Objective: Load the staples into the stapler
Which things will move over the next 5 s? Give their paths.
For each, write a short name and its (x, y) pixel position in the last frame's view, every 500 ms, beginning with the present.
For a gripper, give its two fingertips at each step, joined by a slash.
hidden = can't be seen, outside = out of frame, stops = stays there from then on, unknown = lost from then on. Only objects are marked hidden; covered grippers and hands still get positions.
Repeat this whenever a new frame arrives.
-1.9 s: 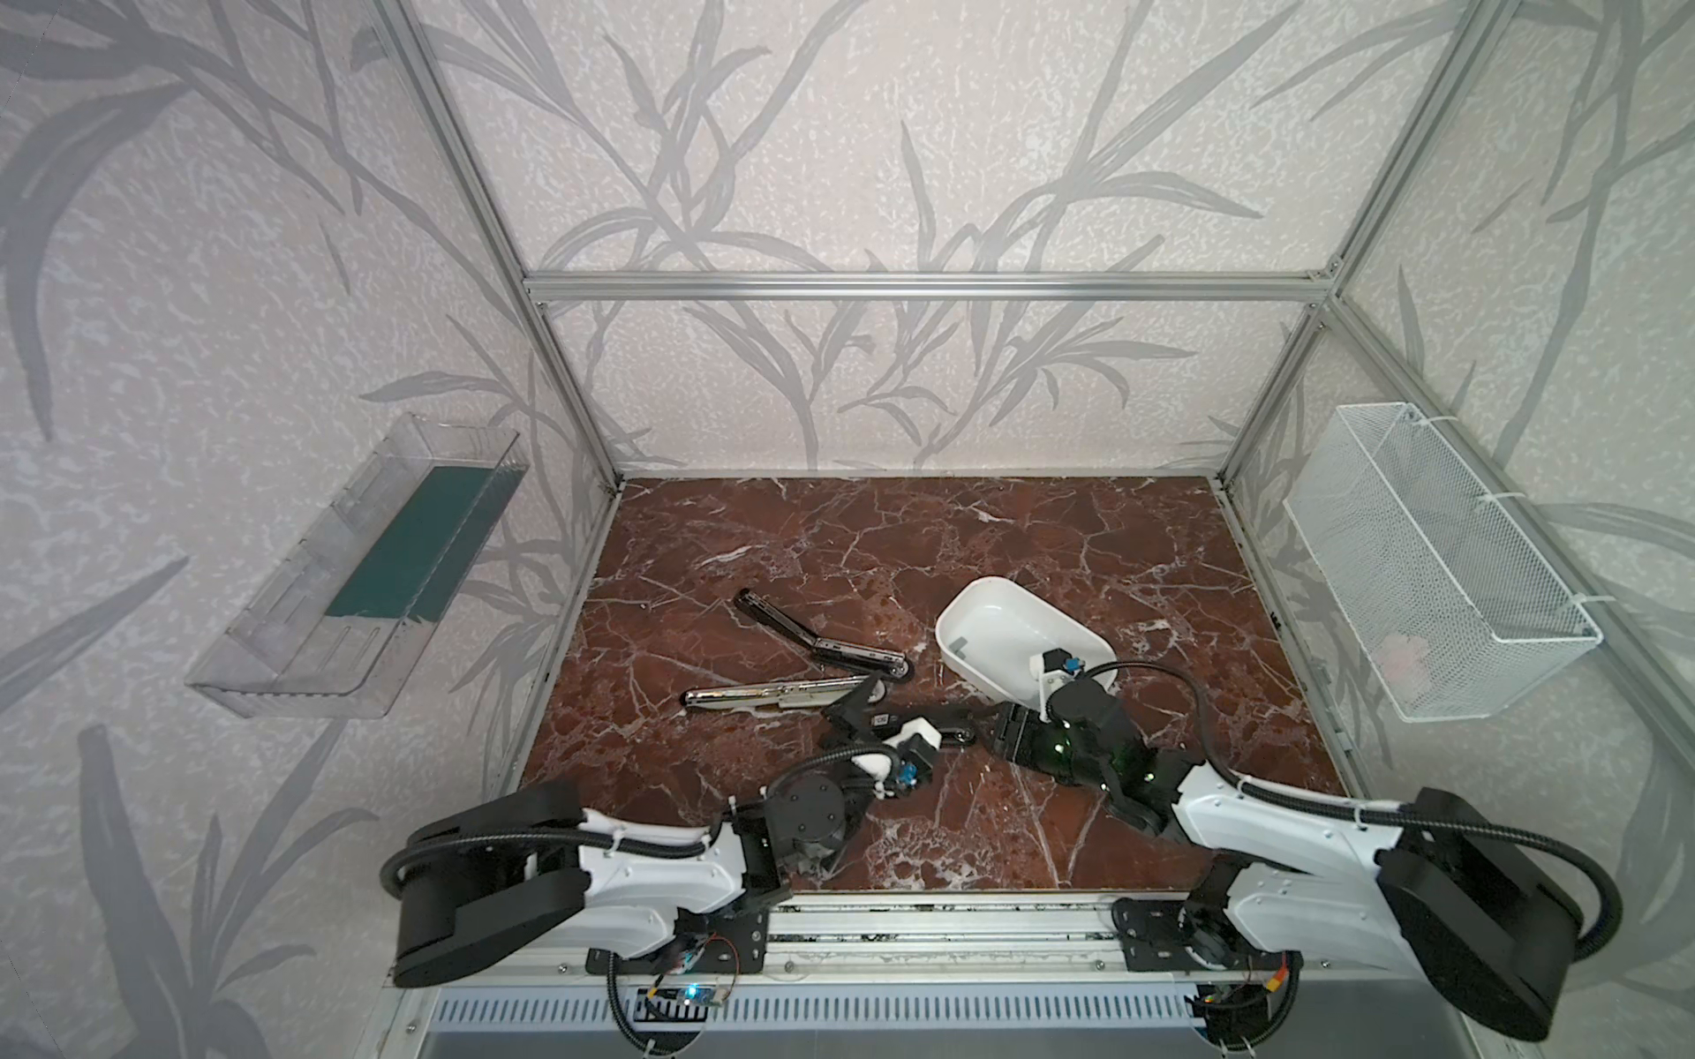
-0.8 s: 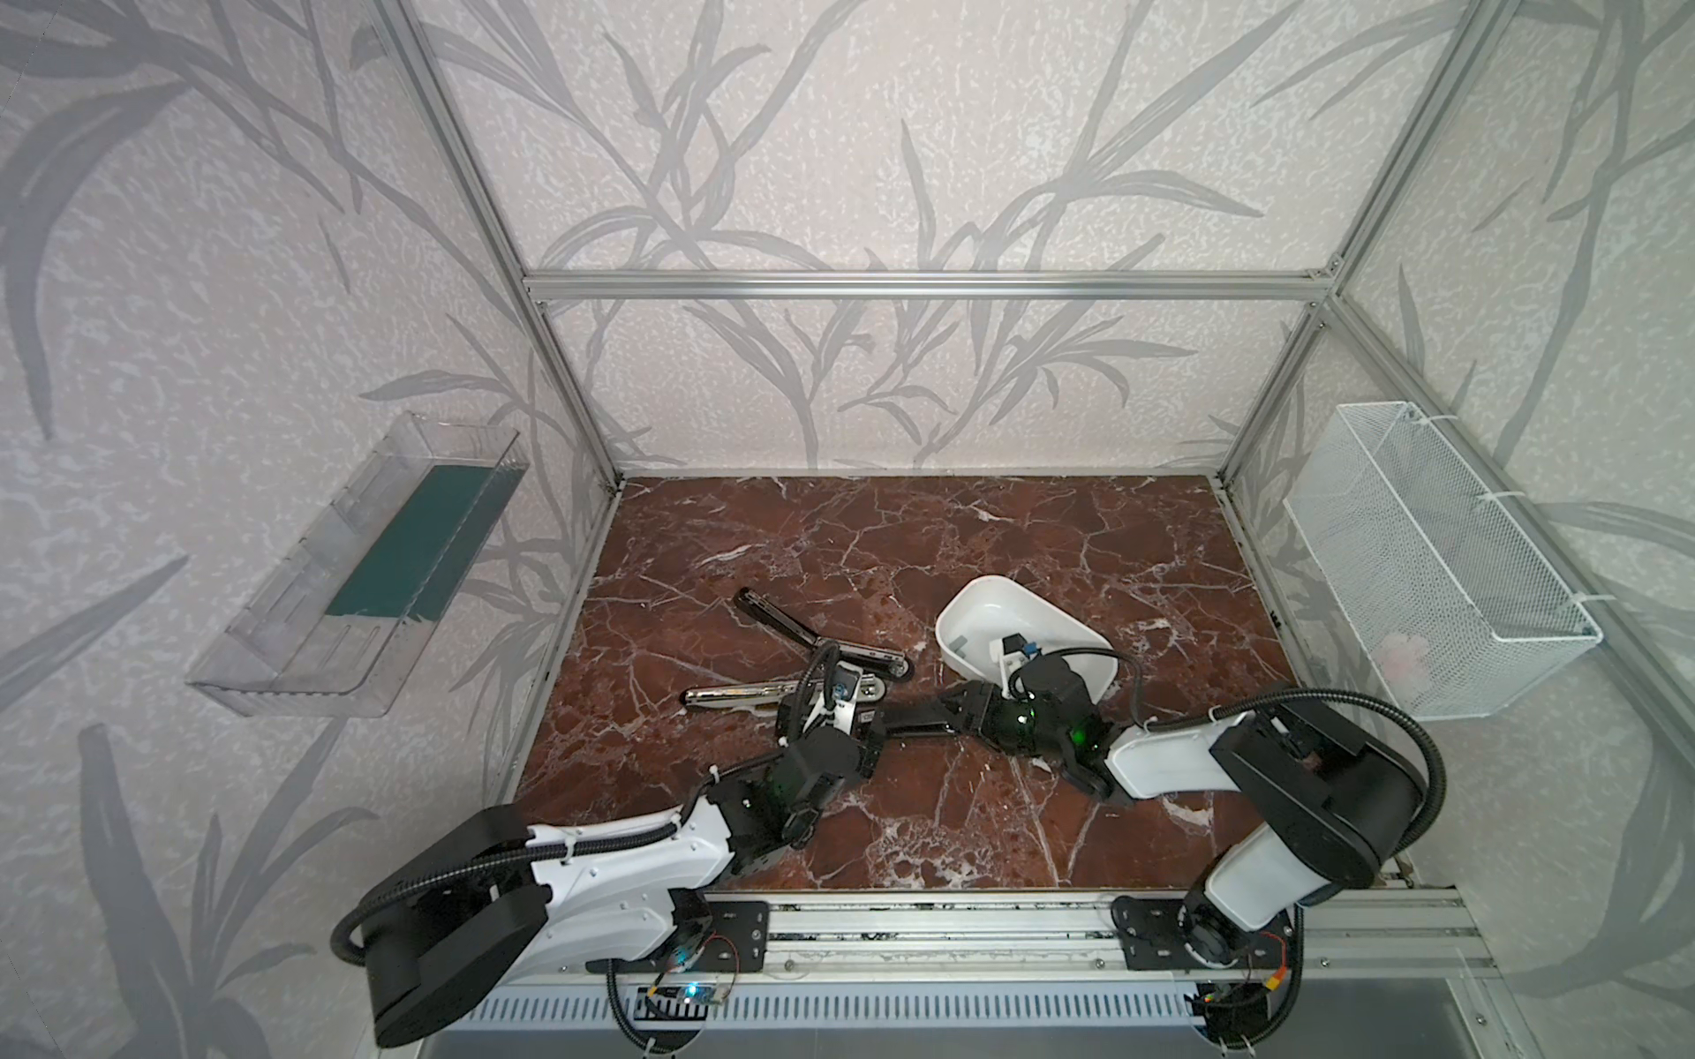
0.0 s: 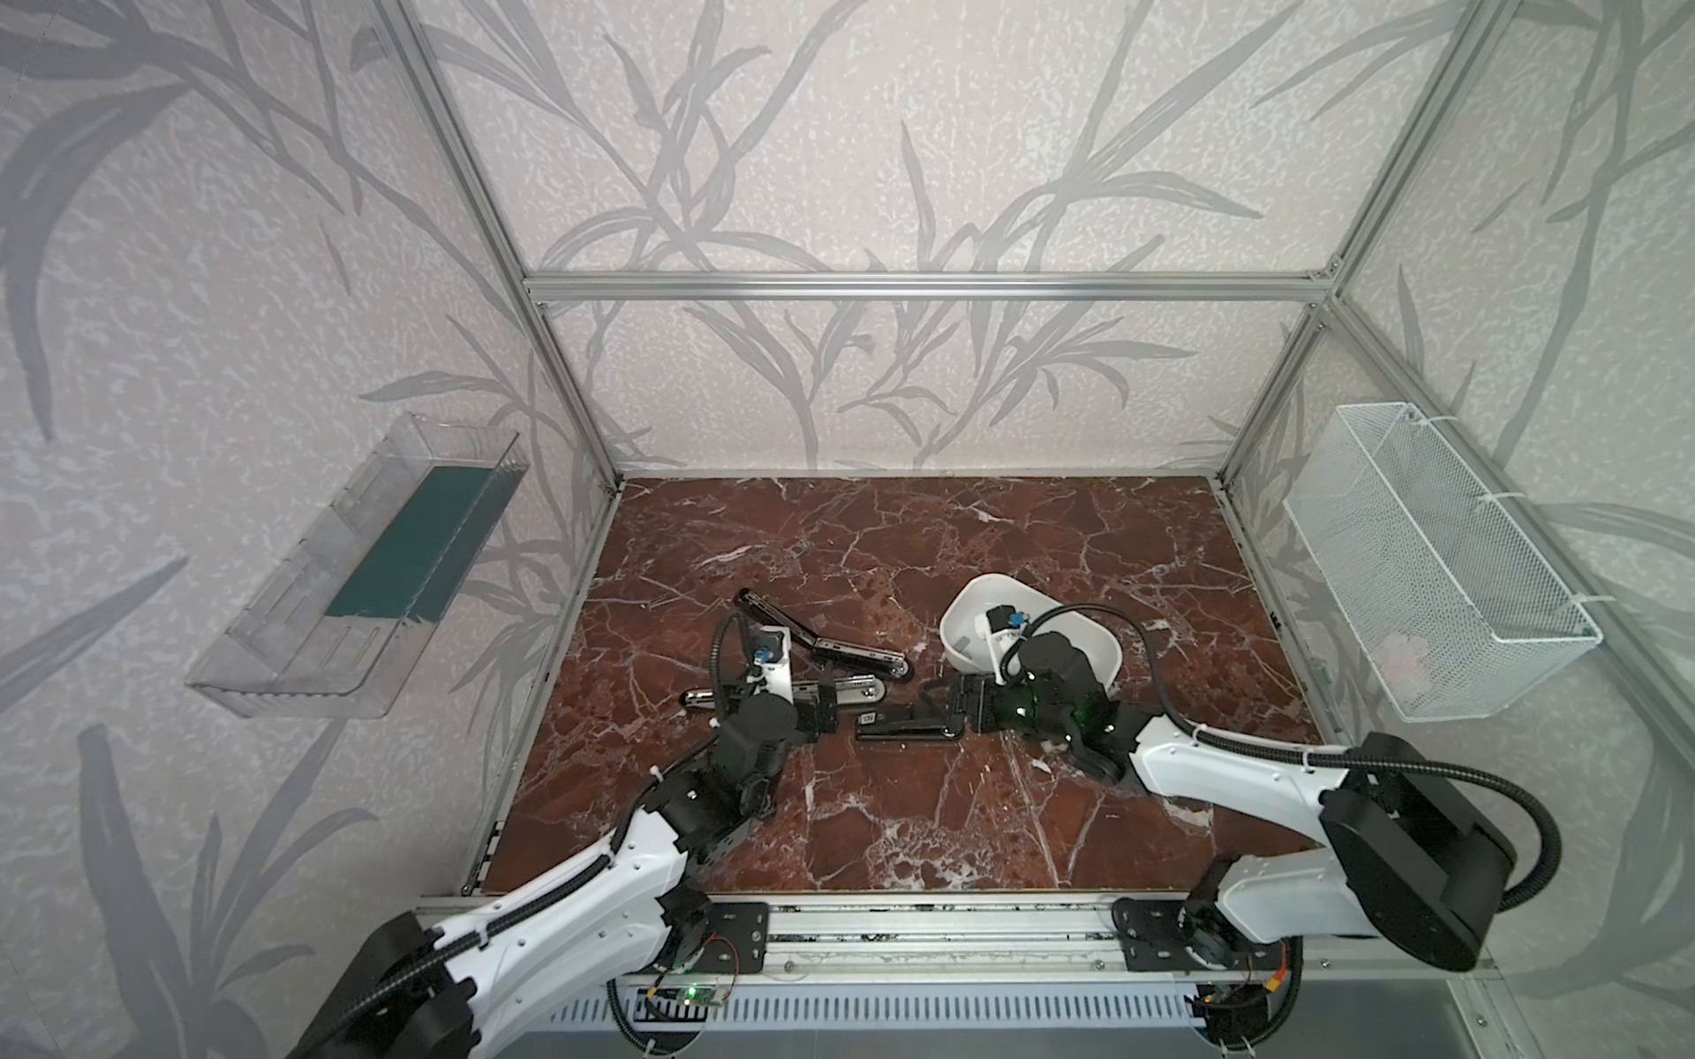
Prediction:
black stapler: (908, 725) (906, 734) (920, 735) (959, 730) (1003, 749) (1025, 768) stops
black stapler: (818, 638) (818, 638) (818, 638) (818, 638) (818, 638) (827, 641) (852, 651) (878, 660) (897, 672) stops
robot's left gripper: (765, 659)/(831, 664) (746, 661)/(809, 659) (745, 667)/(809, 664) (738, 666)/(803, 658) (722, 656)/(778, 637) (751, 620)/(797, 607) (790, 587)/(814, 583) (853, 579)/(861, 580) (888, 596)/(896, 599) (887, 604)/(903, 607) (858, 552)/(896, 563)
robot's right gripper: (918, 691)/(957, 686) (882, 746)/(917, 706) (914, 748)/(928, 731) (962, 738)/(976, 728) (997, 756)/(1013, 749) (1027, 786)/(1053, 779) (1018, 733)/(1054, 725) (1023, 679)/(1057, 675) (1029, 676)/(1063, 672) (1040, 676)/(1073, 672) (1018, 681)/(1044, 675)

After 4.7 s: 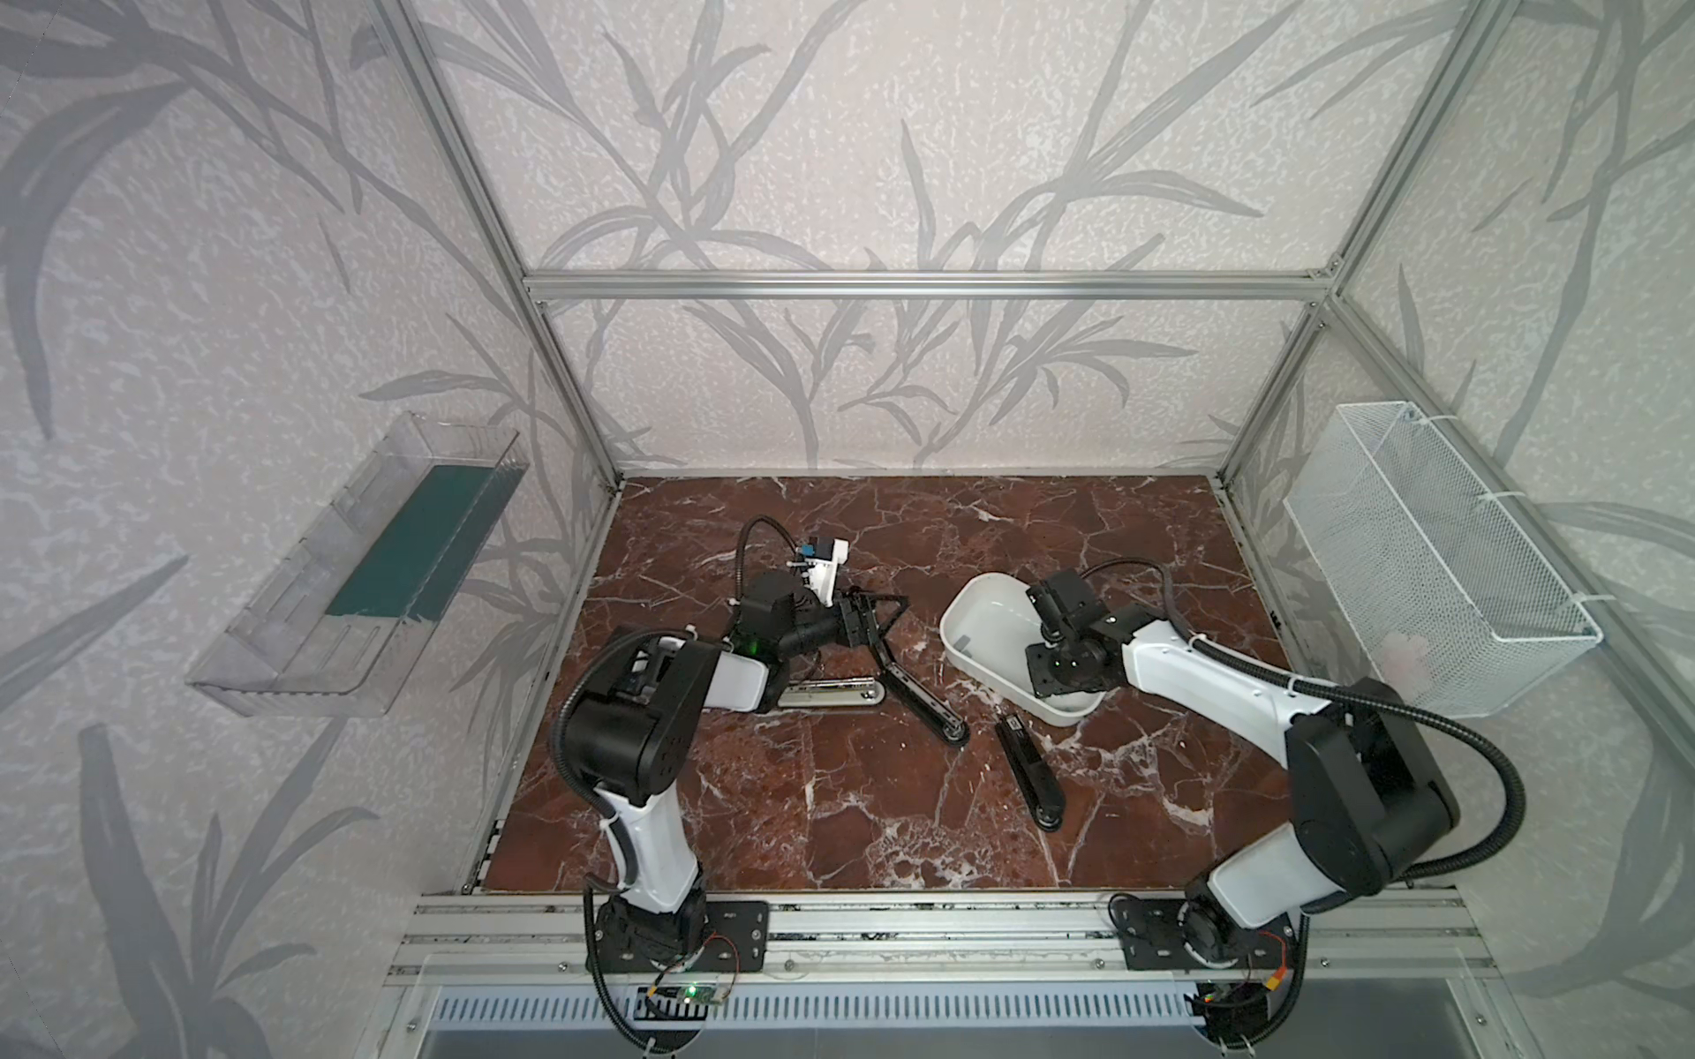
white plastic tray: (1028, 649) (1019, 656) (1004, 655) (1029, 652) (1077, 673) (1072, 697) stops
strip of staples: hidden (1060, 688) (1047, 674) (1068, 677) (1115, 702) hidden (1089, 717) stops
robot's left gripper: (875, 594)/(906, 601) (840, 538)/(882, 546) (836, 542)/(877, 550) (835, 537)/(876, 546) (838, 535)/(878, 545) (837, 541)/(876, 552) (829, 540)/(871, 554) stops
robot's right gripper: (1035, 676)/(1066, 671) (985, 674)/(1010, 668) (966, 653)/(994, 647) (1043, 630)/(1073, 626) (1110, 699)/(1145, 703) (1036, 727)/(1068, 728) (1023, 698)/(1054, 695) (1071, 708)/(1101, 700) (1074, 718)/(1103, 711) stops

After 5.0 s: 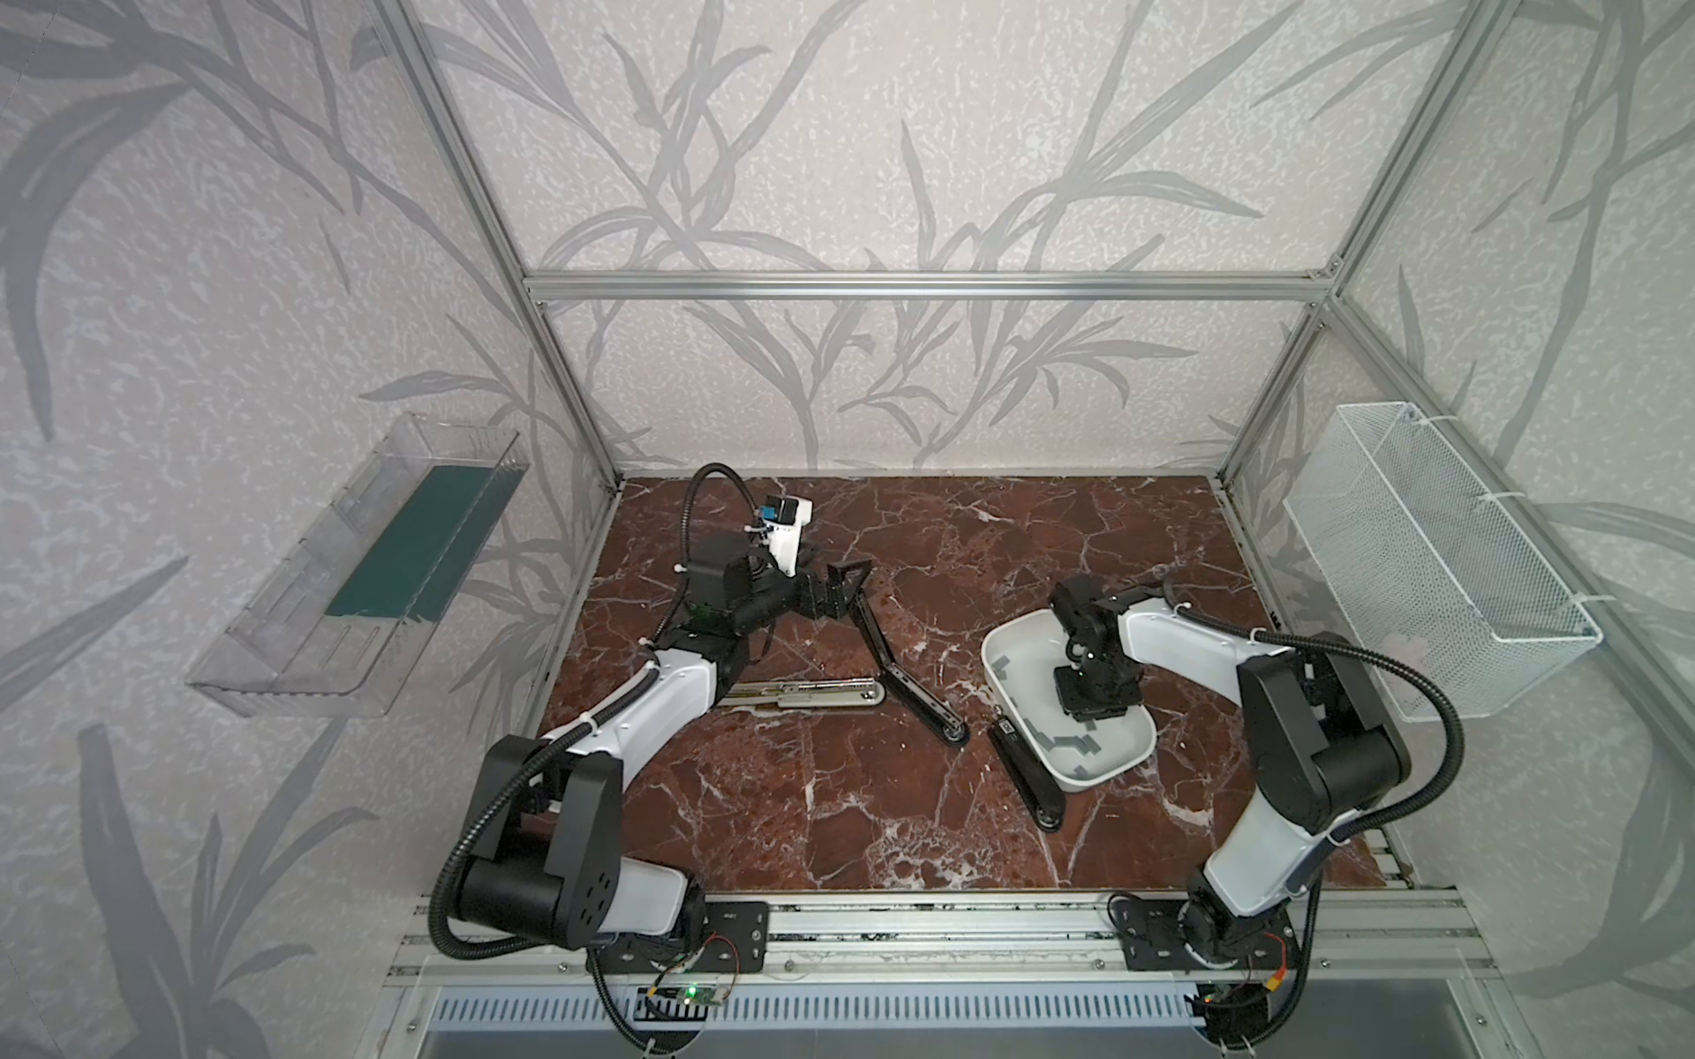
robot's right gripper: (1079, 718)/(1094, 717) (1083, 732)/(1096, 730) (1084, 729)/(1091, 728) (1073, 677)/(1079, 676) (954, 678)/(958, 674) (942, 696)/(946, 692) (942, 712)/(946, 708) stops

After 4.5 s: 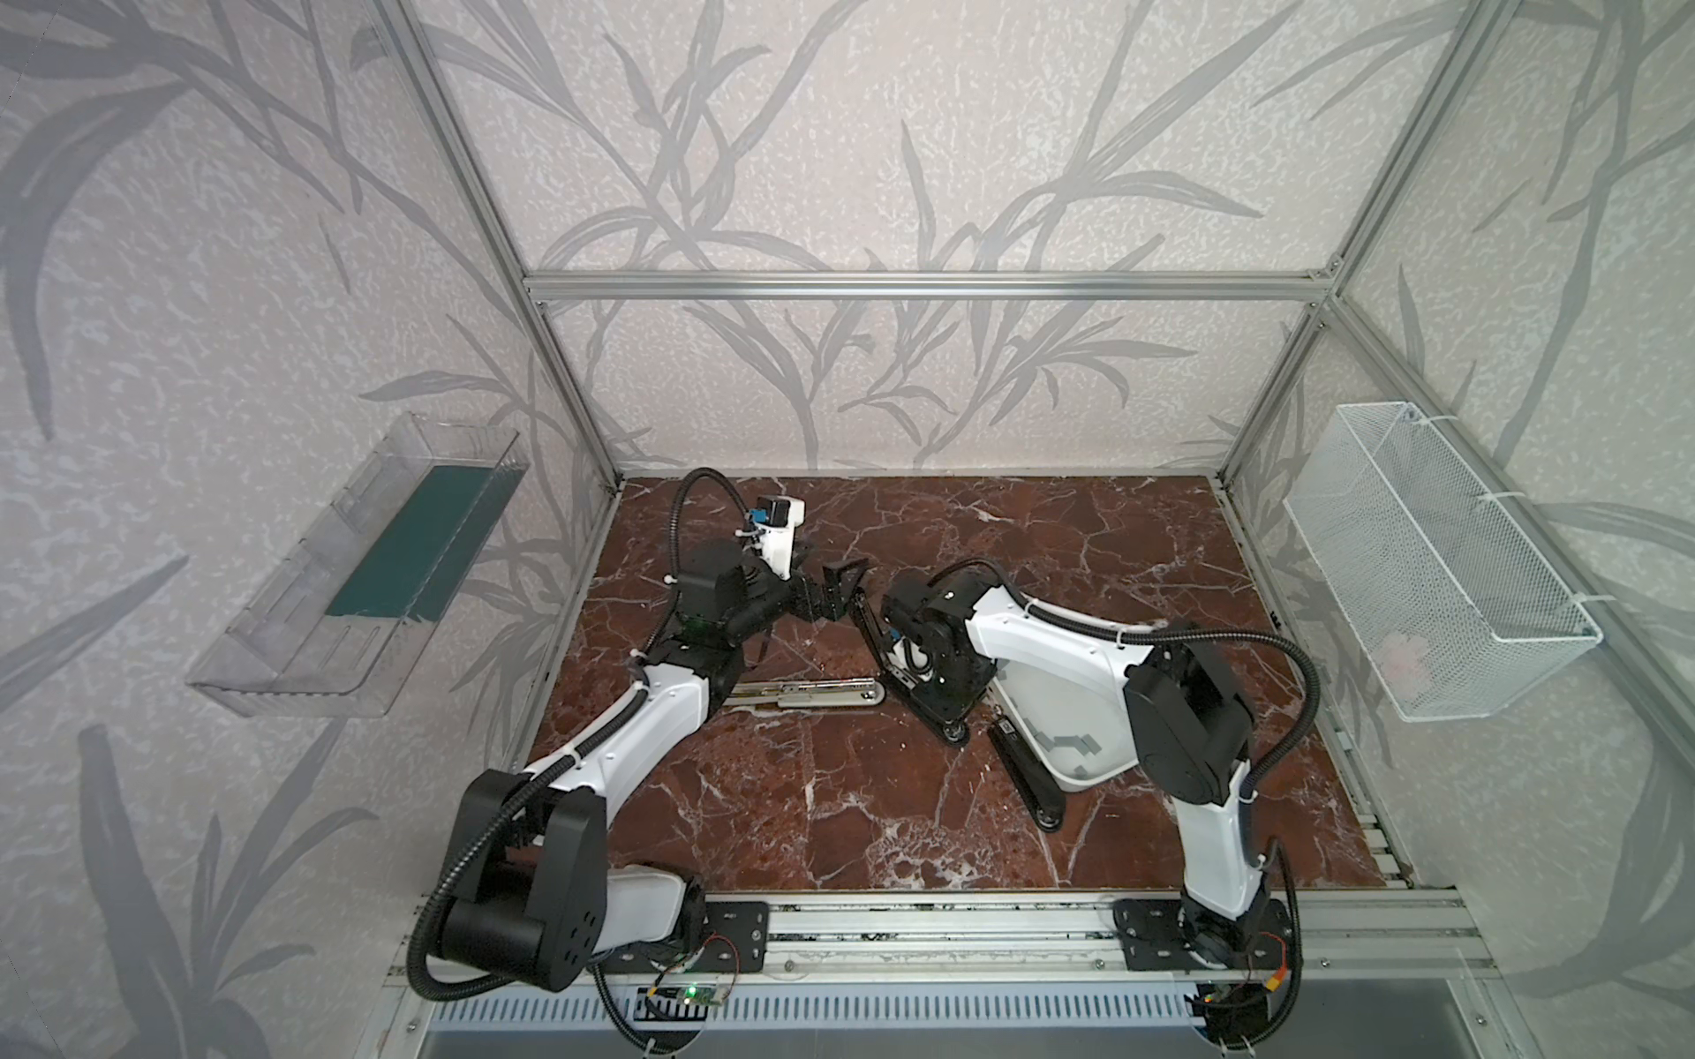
black stapler: (898, 667) (898, 667) (898, 667) (898, 667) (898, 667) (903, 675) (902, 677) (900, 678) (908, 687) (917, 699) (931, 724)
strip of staples: hidden hidden hidden hidden hidden (916, 696) (915, 695) (914, 694) (917, 702) (921, 714) (931, 731)
robot's left gripper: (819, 543)/(867, 563) (820, 544)/(867, 563) (820, 544)/(867, 563) (821, 544)/(868, 564) (822, 544)/(869, 564) (836, 576)/(885, 601) (828, 590)/(876, 610) (842, 591)/(874, 605) (870, 597)/(882, 605) (890, 609)/(901, 618) (916, 628)/(927, 641)
robot's right gripper: (948, 720)/(951, 716) (948, 720)/(952, 715) (950, 722)/(954, 718) (948, 724)/(955, 716) (950, 722)/(963, 707) (936, 703)/(968, 685) (935, 725)/(972, 719) (932, 716)/(968, 714) (935, 716)/(972, 716) (943, 719)/(980, 720) (948, 722)/(986, 723)

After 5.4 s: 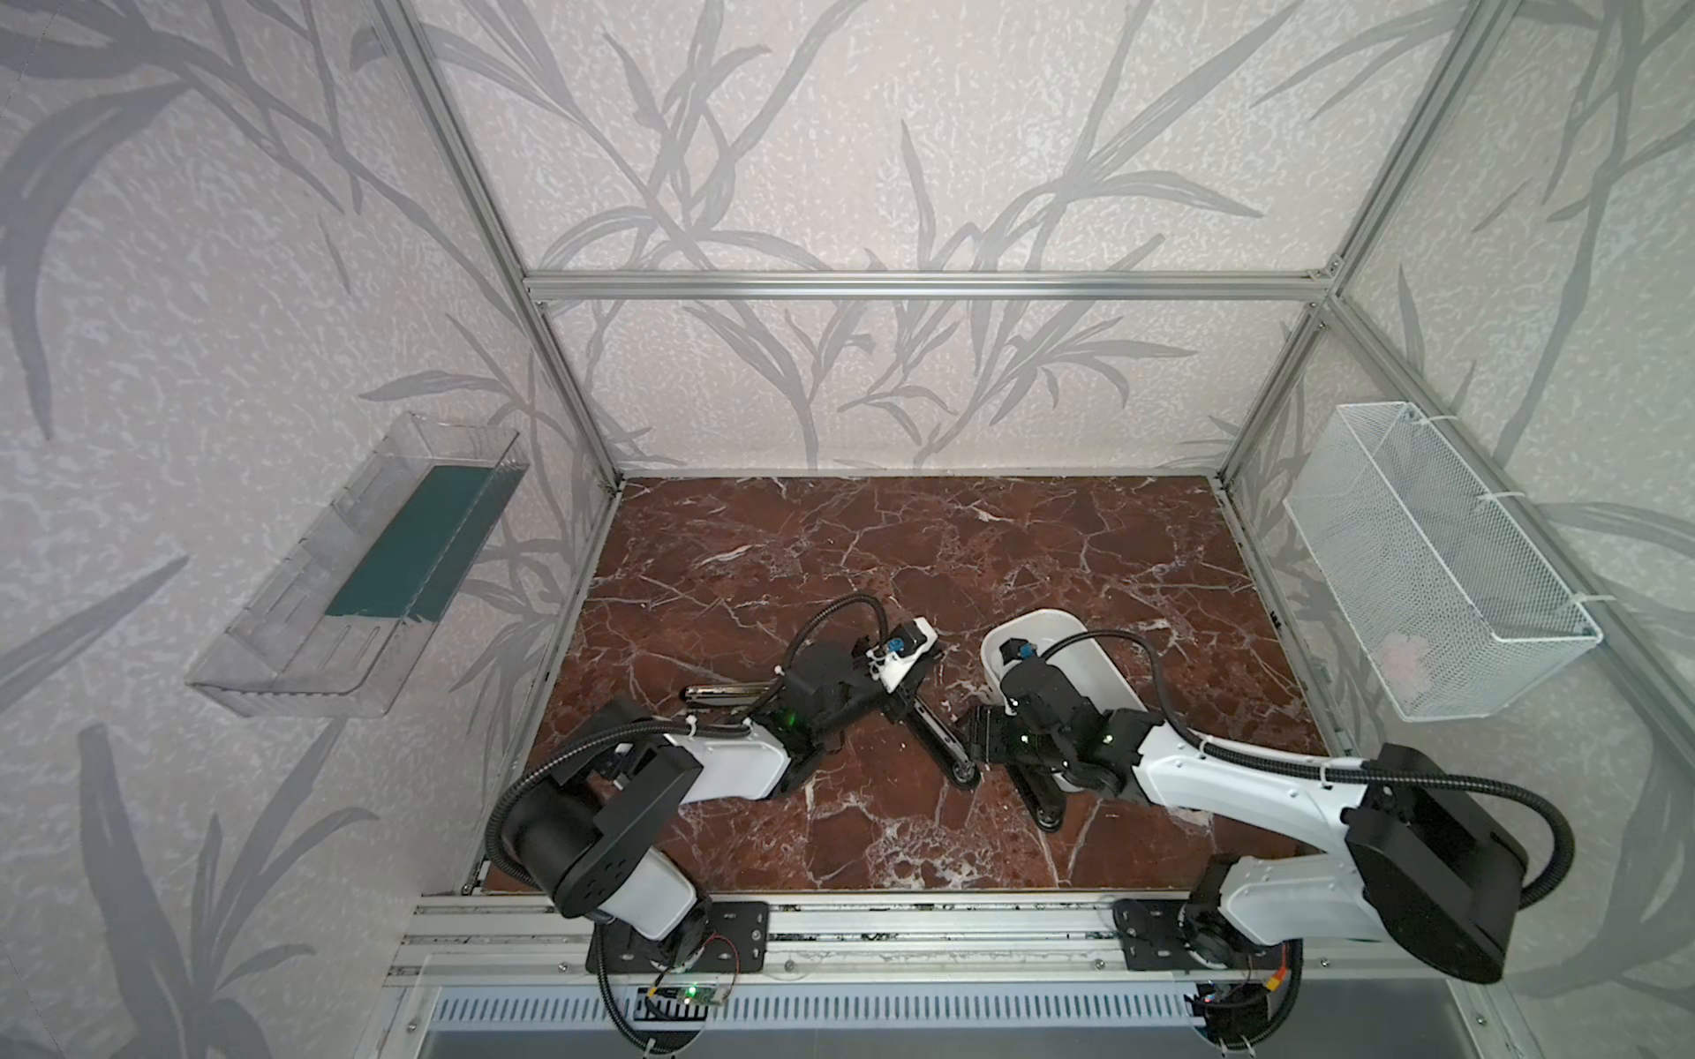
robot's left gripper: (935, 643)/(944, 657) (937, 663)/(948, 680) (955, 699)/(967, 720) (969, 717)/(981, 743) (964, 719)/(986, 762) (960, 707)/(990, 766) (965, 719)/(992, 783) (956, 723)/(985, 788) (951, 729)/(977, 794) (959, 729)/(983, 794) (931, 714)/(959, 777)
robot's right gripper: (956, 728)/(989, 729) (959, 729)/(989, 730) (967, 726)/(998, 726) (983, 733)/(1015, 733) (989, 732)/(1021, 732) (988, 732)/(1022, 732) (975, 755)/(1005, 744) (960, 760)/(988, 747) (962, 765)/(986, 752) (953, 784)/(977, 770) (977, 761)/(1013, 755)

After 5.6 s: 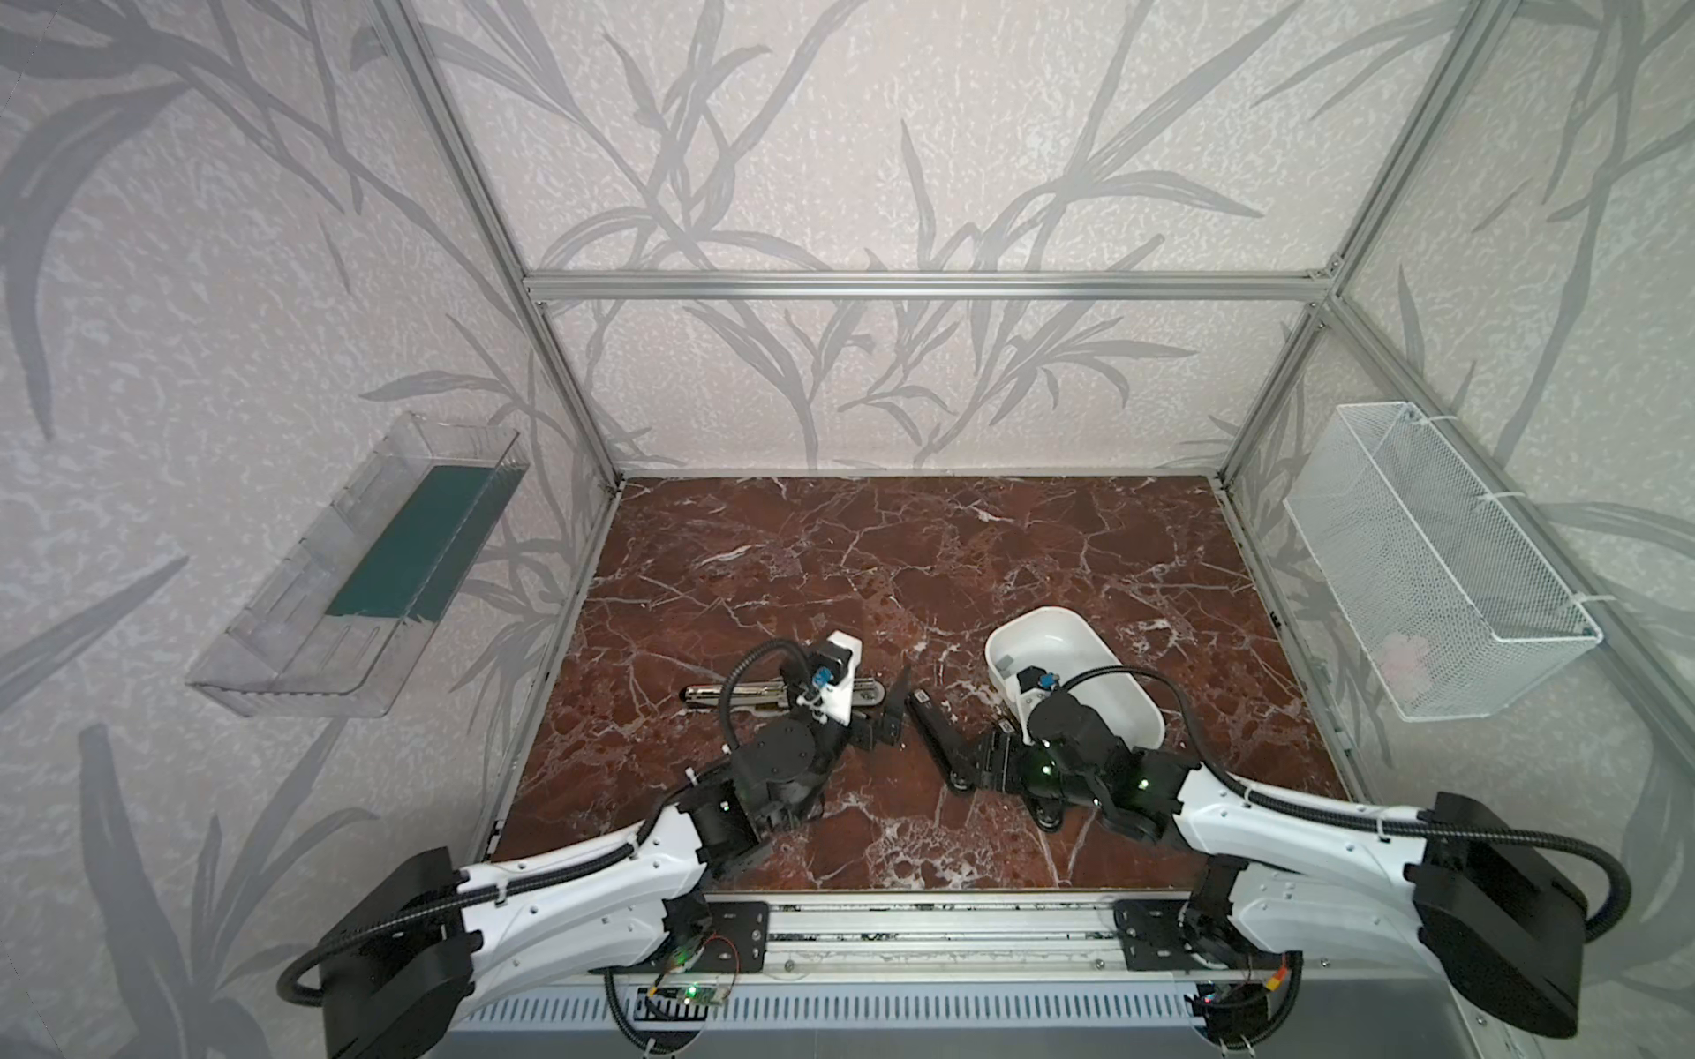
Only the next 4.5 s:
black stapler: (940, 741) (931, 740) (921, 739) (903, 736) (898, 736) (898, 736) (895, 735) (887, 733) (916, 704) (927, 678)
robot's left gripper: (840, 634)/(909, 665) (839, 694)/(895, 697) (840, 705)/(896, 708) (835, 702)/(891, 705) (829, 699)/(885, 702) (812, 698)/(872, 700) (748, 693)/(808, 676) (697, 729)/(754, 688) (695, 732)/(750, 689) (670, 744)/(720, 691)
robot's right gripper: (956, 753)/(990, 758) (931, 749)/(960, 756) (905, 764)/(930, 768) (885, 753)/(904, 757) (888, 753)/(903, 756) (885, 738)/(913, 739) (865, 746)/(902, 729) (882, 752)/(915, 729) (920, 704)/(936, 694) (901, 667)/(929, 647)

